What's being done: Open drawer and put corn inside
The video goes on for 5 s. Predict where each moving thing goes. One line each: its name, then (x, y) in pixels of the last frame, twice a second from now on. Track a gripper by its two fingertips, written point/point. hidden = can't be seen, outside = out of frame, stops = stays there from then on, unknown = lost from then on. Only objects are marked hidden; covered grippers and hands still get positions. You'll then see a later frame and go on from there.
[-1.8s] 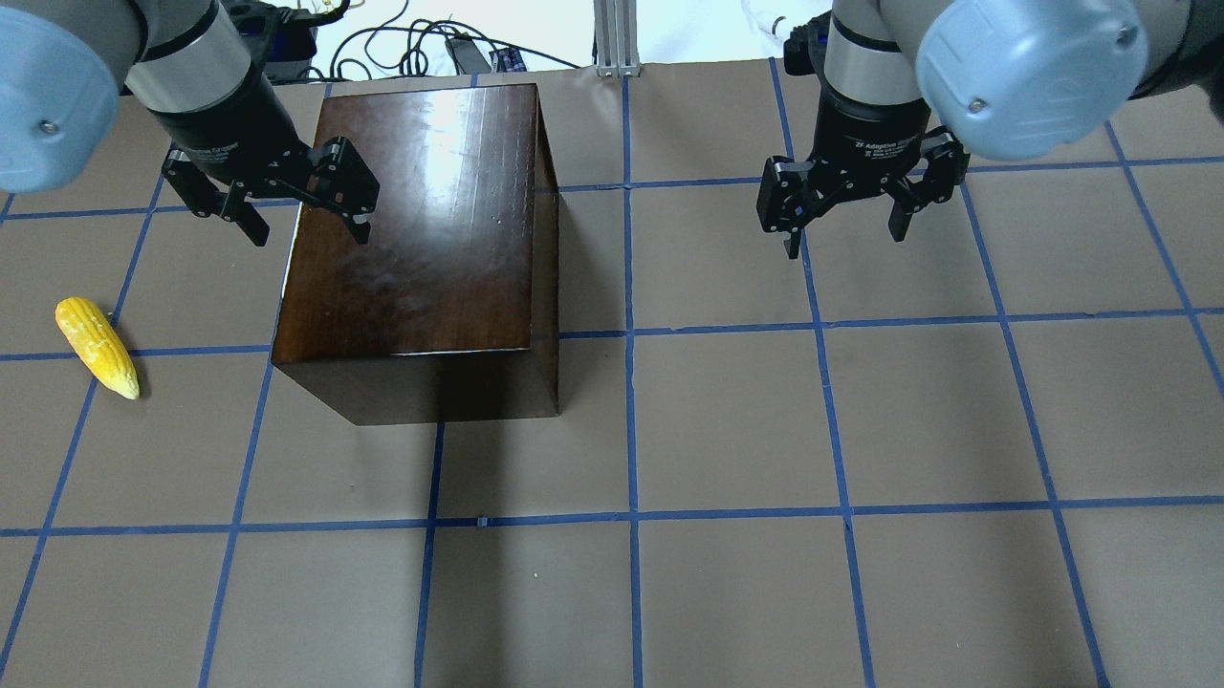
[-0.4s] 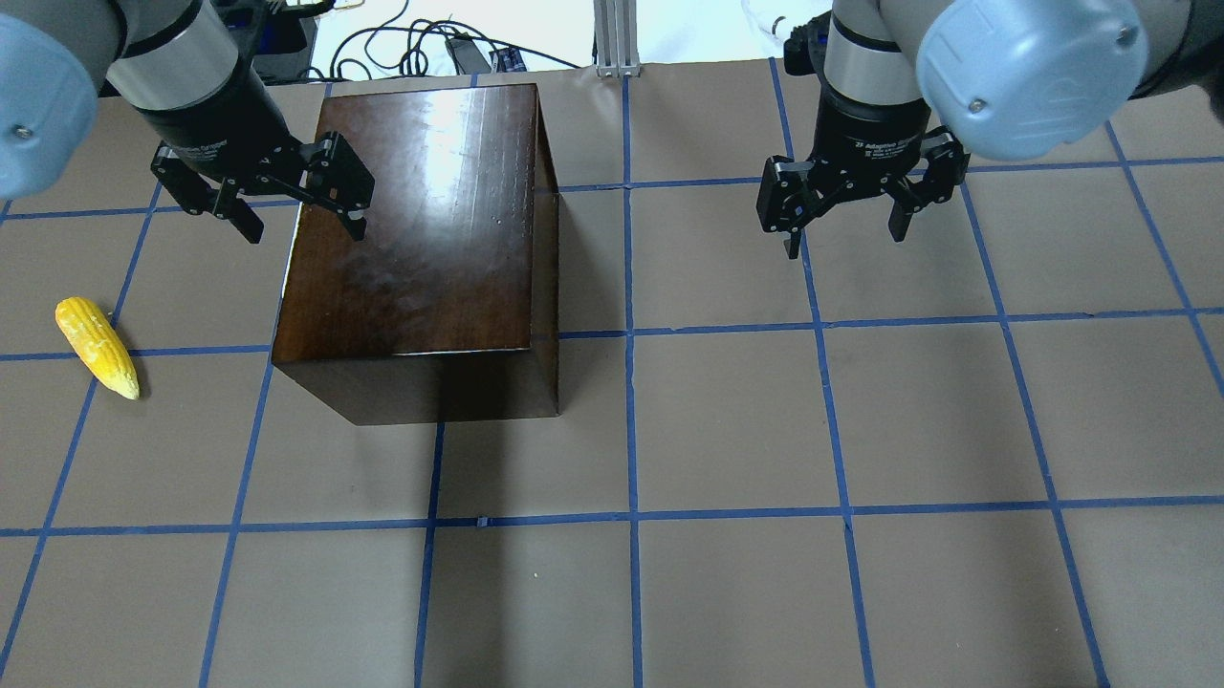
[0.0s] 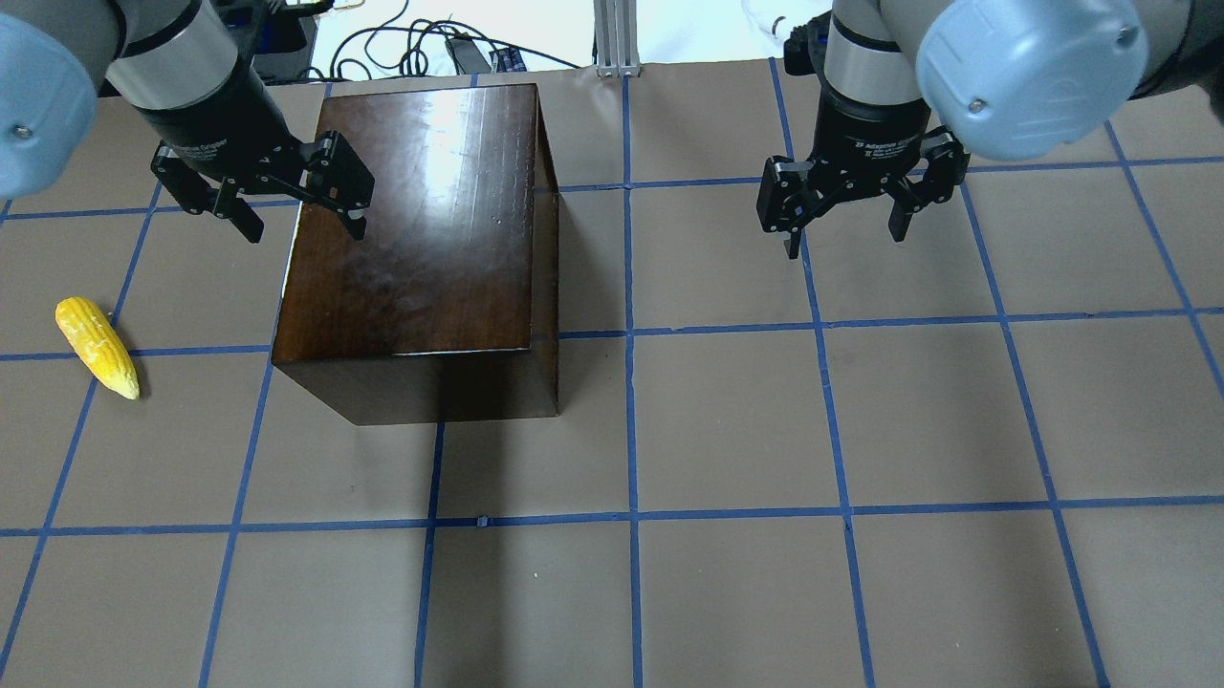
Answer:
robot's left gripper: (265, 235)/(359, 232) (262, 235)/(356, 232) (235, 231)/(329, 225) (154, 211)/(248, 199) (137, 183)/(218, 167) (153, 186)/(223, 176) (172, 213)/(233, 203) (210, 233)/(264, 218) (235, 244)/(285, 227) (254, 247)/(301, 227) (264, 254)/(310, 234)

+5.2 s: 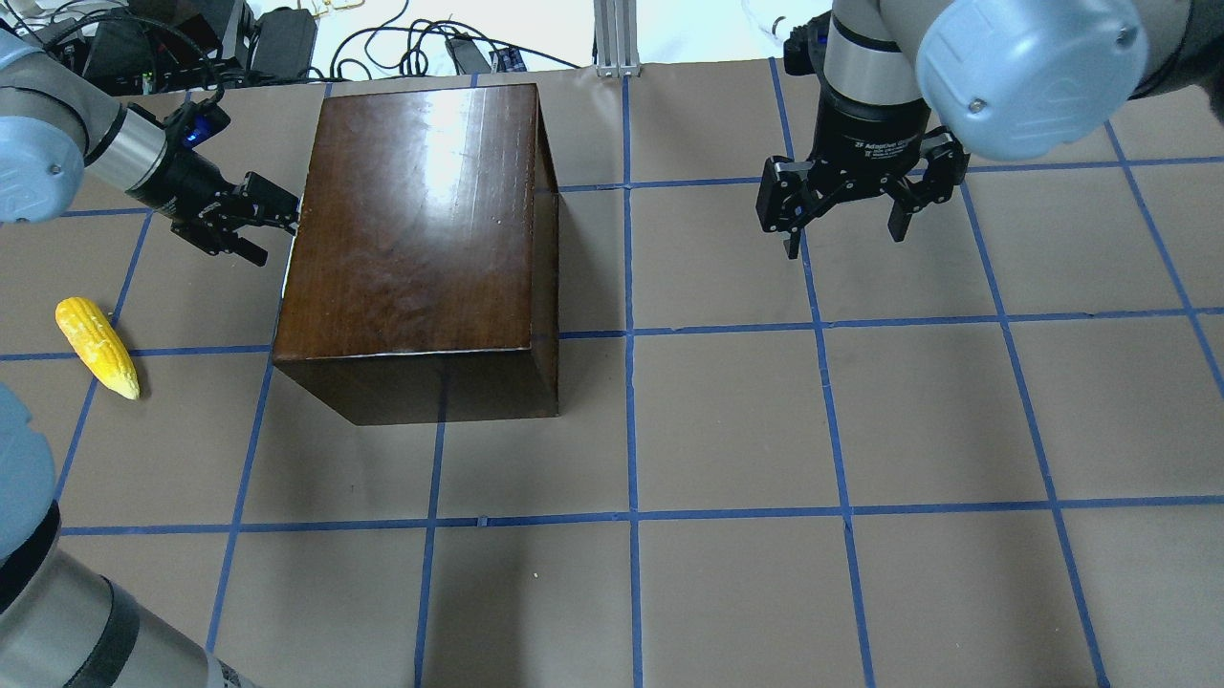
light wooden drawer with dark front: hidden hidden hidden (373, 251) (357, 252) (341, 253) (323, 254) (294, 256) (284, 257) (275, 257) (265, 258)
robot's left gripper: (268, 259)/(313, 239) (273, 265)/(318, 245) (270, 266)/(315, 246) (260, 264)/(306, 246) (246, 262)/(291, 245) (229, 261)/(275, 246) (210, 261)/(256, 248) (185, 261)/(231, 250) (172, 258)/(218, 247) (143, 259)/(191, 248) (101, 238)/(157, 220)

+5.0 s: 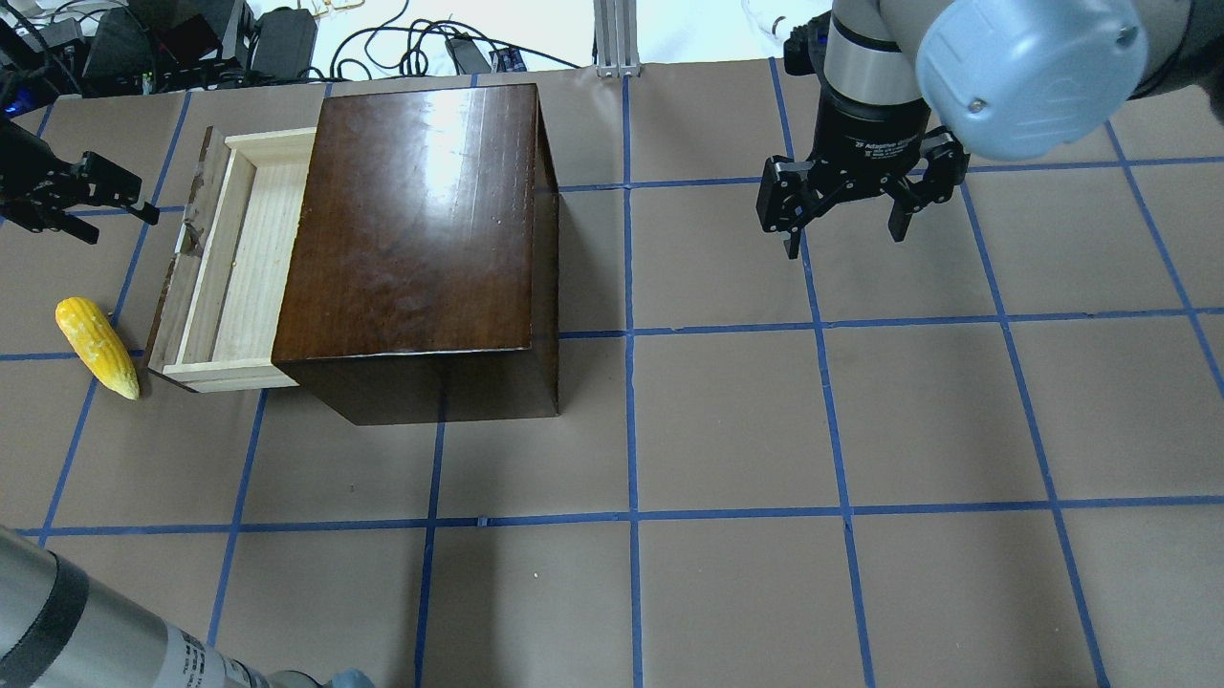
yellow corn cob: (98, 346) (98, 346) (98, 346) (98, 346) (98, 346) (87, 345) (62, 307) (42, 222) (92, 203) (168, 208) (231, 215)
robot's left gripper: (96, 238)/(153, 219) (50, 269)/(111, 241) (57, 335)/(116, 302) (55, 354)/(116, 320) (69, 359)/(125, 327) (76, 359)/(104, 345) (32, 323)/(63, 311) (11, 219)/(38, 212) (98, 161)/(121, 160) (194, 188)/(215, 188) (227, 212)/(245, 213)

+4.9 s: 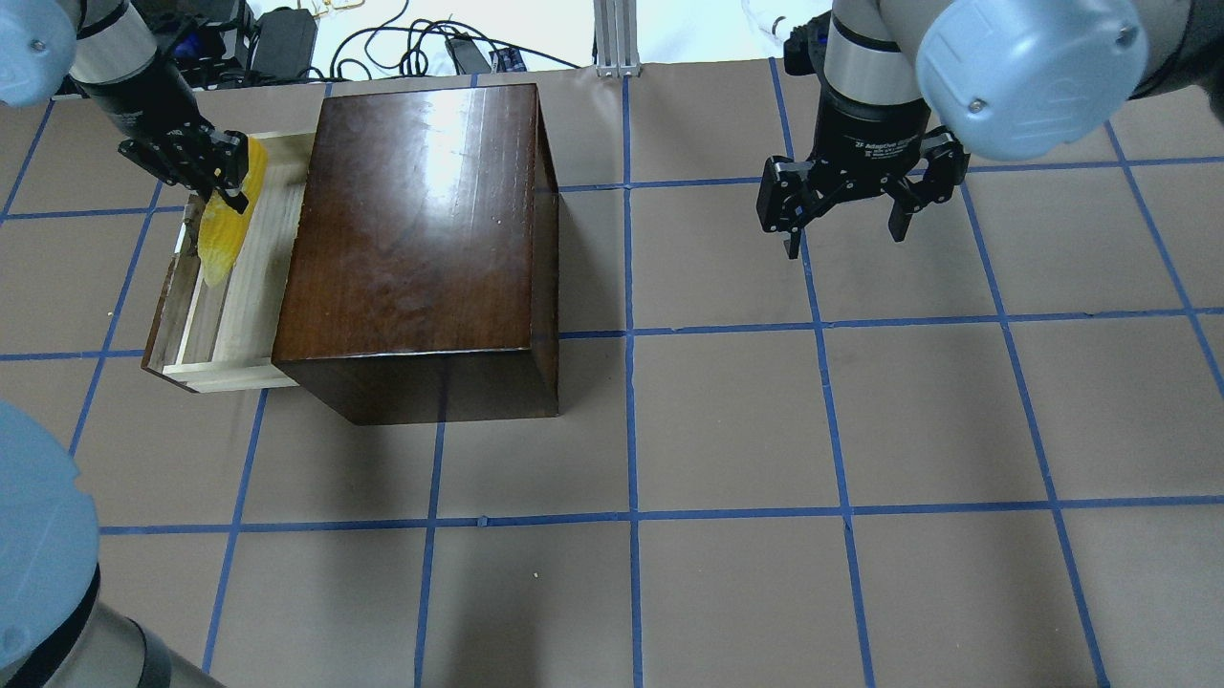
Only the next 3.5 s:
yellow corn cob: (228, 212) (243, 227) (258, 241) stops
robot's left gripper: (222, 208)/(241, 209) (244, 222)/(262, 222) (235, 218)/(275, 218) (210, 198)/(277, 198) (200, 168)/(277, 167) (245, 153)/(330, 155) (276, 192)/(365, 190) (278, 236)/(369, 234)

